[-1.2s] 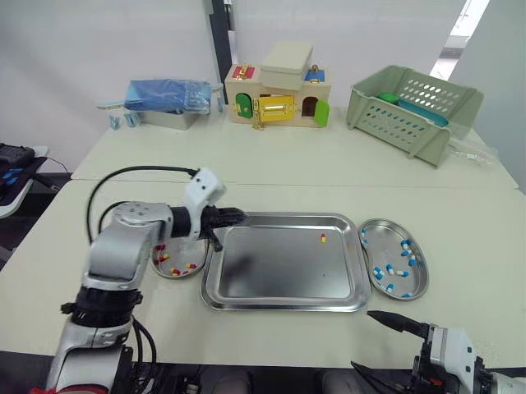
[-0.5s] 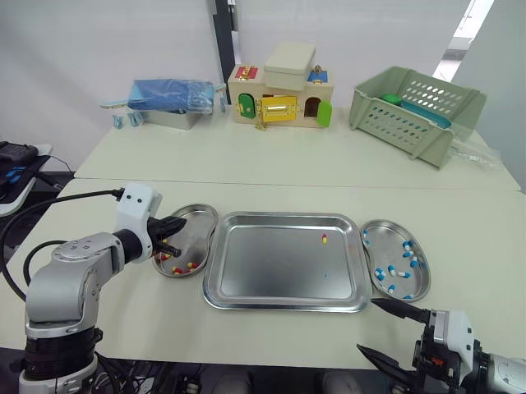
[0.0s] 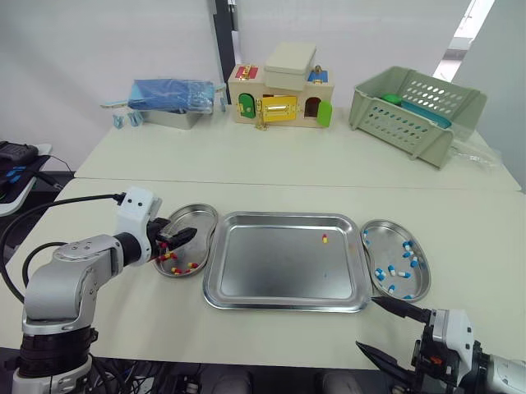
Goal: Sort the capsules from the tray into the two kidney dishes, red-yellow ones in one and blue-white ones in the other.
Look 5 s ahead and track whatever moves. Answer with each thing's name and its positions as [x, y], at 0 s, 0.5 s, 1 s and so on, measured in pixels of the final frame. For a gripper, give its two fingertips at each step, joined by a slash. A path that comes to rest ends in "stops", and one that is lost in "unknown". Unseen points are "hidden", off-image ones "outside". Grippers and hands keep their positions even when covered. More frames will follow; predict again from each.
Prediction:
left gripper: [197, 230]/[170, 221] [200, 232]/[168, 222] [161, 240]/[129, 227] [123, 248]/[91, 232] [85, 256]/[53, 236] [88, 260]/[56, 241] [195, 249]/[176, 222] [273, 245]/[260, 214] [323, 248]/[312, 217] [329, 251]/[321, 226] [329, 248]/[322, 227]
right gripper: [371, 298]/[355, 341] [370, 297]/[354, 339] [404, 291]/[387, 327] [438, 285]/[419, 315] [472, 279]/[451, 304] [473, 270]/[452, 295] [414, 300]/[395, 335] [385, 303]/[362, 336] [376, 289]/[344, 314] [373, 285]/[340, 310] [373, 289]/[340, 314]

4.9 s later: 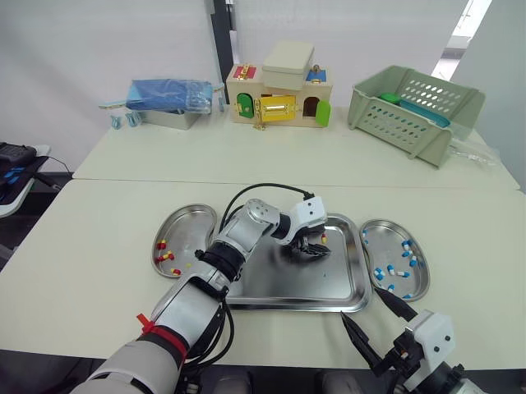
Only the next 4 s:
red-yellow capsule: [323, 238] [314, 227] [296, 219] [237, 224] [199, 227] [194, 229] [189, 231] [186, 232] [184, 233]
left gripper: [331, 251]/[324, 229] [319, 234]/[315, 221] [297, 221]/[296, 215] [239, 224]/[237, 221] [205, 229]/[198, 224] [207, 234]/[190, 224] [196, 242]/[169, 226] [129, 258]/[100, 240] [63, 273]/[30, 254]
right gripper: [374, 287]/[340, 311] [368, 296]/[338, 325] [362, 302]/[336, 338] [351, 300]/[333, 346] [345, 300]/[332, 351] [347, 303]/[332, 353] [360, 300]/[344, 347] [415, 279]/[400, 315] [471, 258]/[455, 282]

